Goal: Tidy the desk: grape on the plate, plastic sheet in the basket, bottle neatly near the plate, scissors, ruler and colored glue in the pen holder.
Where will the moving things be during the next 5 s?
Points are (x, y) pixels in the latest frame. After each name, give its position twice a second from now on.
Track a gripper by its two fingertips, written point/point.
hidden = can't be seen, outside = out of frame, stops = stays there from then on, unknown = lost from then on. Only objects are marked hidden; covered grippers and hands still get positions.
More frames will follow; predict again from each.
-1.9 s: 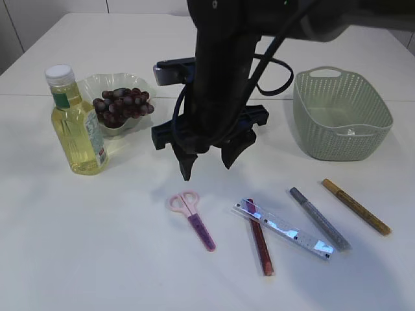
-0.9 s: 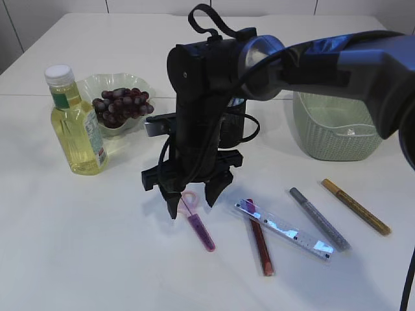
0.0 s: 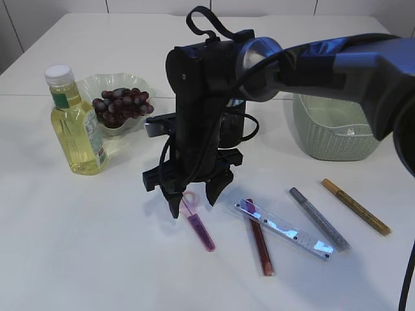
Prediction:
robot's right gripper: (175, 212)/(207, 200) (178, 217)/(210, 205) (180, 226)/(211, 214) (180, 229)/(211, 216) (182, 229)/(213, 216) (184, 228)/(215, 215) (188, 226)/(218, 212) (188, 227)/(217, 213) (190, 226)/(211, 216) (191, 225)/(208, 218) (195, 223)/(207, 218)

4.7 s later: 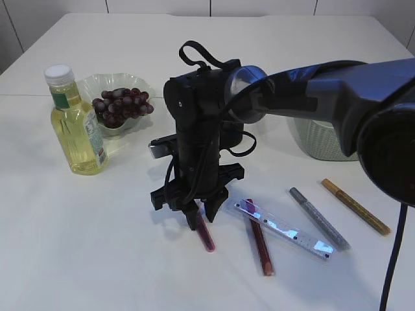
pink scissors: (198, 218) (200, 217) (200, 217) (200, 217) (198, 218) (196, 212) (186, 184) (178, 155) (185, 119) (202, 71) (209, 40)
robot's right gripper: (192, 225)/(208, 217) (196, 223)/(207, 218) (197, 222)/(207, 217) (197, 222)/(208, 217) (198, 222)/(208, 217) (193, 219)/(203, 213) (178, 188)/(189, 182) (178, 170)/(188, 164) (183, 127)/(193, 121) (208, 76)/(218, 72) (204, 35)/(215, 31)

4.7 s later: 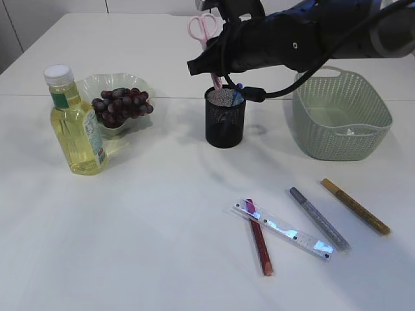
pink scissors: (209, 50) (208, 32) (215, 58) (216, 59) (218, 59) (220, 70) (225, 113) stops
robot's right gripper: (205, 58)/(215, 54) (205, 40)/(215, 36) (210, 61)/(220, 58) (214, 61)/(223, 58) (214, 62)/(224, 58) (215, 61)/(225, 58) (217, 64)/(229, 60) (223, 63)/(234, 59) (236, 69)/(251, 67) (252, 117)/(271, 112) (248, 149)/(267, 141)

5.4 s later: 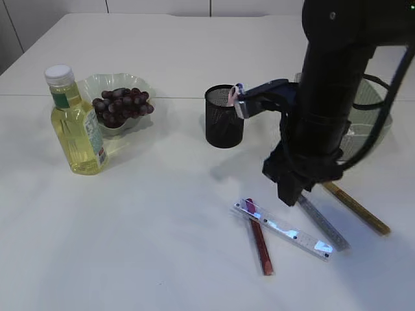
robot's right gripper: (285, 198)/(301, 185) (280, 212)/(294, 193) (273, 201)/(287, 181) (275, 225)/(285, 204) (276, 228)/(285, 206) (276, 233)/(285, 211) (273, 236)/(282, 214) (270, 234)/(279, 213) (269, 234)/(279, 213) (270, 237)/(280, 216) (270, 238)/(280, 217)

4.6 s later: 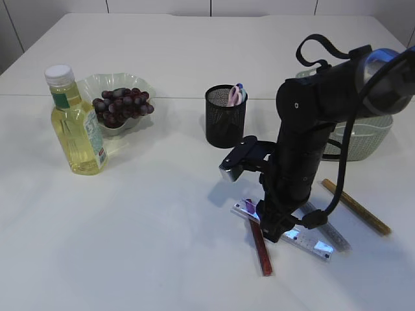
clear plastic ruler: (283, 230) (283, 230) (283, 230) (283, 230) (283, 230) (282, 231) (282, 229) (287, 239) (285, 224) (281, 199) (274, 149)
robot's right gripper: (270, 238)/(280, 216) (270, 238)/(280, 217) (271, 240)/(280, 219) (270, 240)/(280, 219) (270, 240)/(280, 219) (271, 237)/(278, 223) (270, 230)/(277, 217) (276, 243)/(286, 232) (274, 246)/(290, 238) (263, 197)/(280, 192) (261, 146)/(278, 141)

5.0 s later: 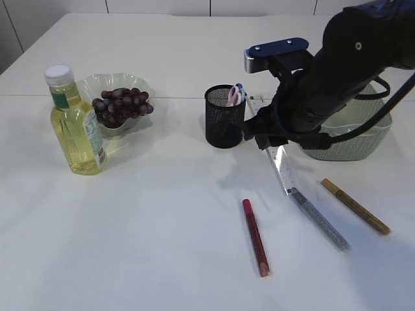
clear plastic ruler: (273, 144) (244, 83) (217, 47) (216, 48) (214, 50) (213, 59) (213, 67) (214, 69) (216, 76) (223, 97) (226, 104)
robot's right gripper: (260, 142)/(277, 136) (232, 77)/(248, 71) (206, 50)/(222, 45) (201, 48)/(216, 43) (204, 47)/(219, 42) (205, 58)/(219, 53) (205, 58)/(219, 54) (206, 60)/(220, 56) (207, 63)/(221, 59) (209, 74)/(226, 70) (219, 43)/(239, 39)

